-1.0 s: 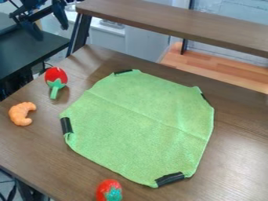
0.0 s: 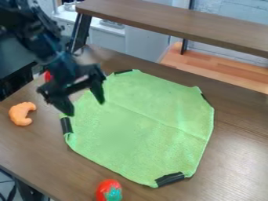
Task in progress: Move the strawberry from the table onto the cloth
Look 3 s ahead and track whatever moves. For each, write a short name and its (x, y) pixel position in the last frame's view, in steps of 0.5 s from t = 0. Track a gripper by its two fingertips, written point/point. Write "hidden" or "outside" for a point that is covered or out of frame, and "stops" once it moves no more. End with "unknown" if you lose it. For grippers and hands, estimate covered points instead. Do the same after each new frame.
red toy strawberry: (109, 192) (109, 192) (109, 192) (109, 193) (112, 184) (126, 159) (139, 134)
black robot gripper: (72, 116)/(102, 104) (82, 160)/(116, 144) (88, 192)/(124, 172) (90, 199)/(124, 186) (97, 192)/(129, 182) (112, 169)/(142, 158) (128, 147)/(155, 134)

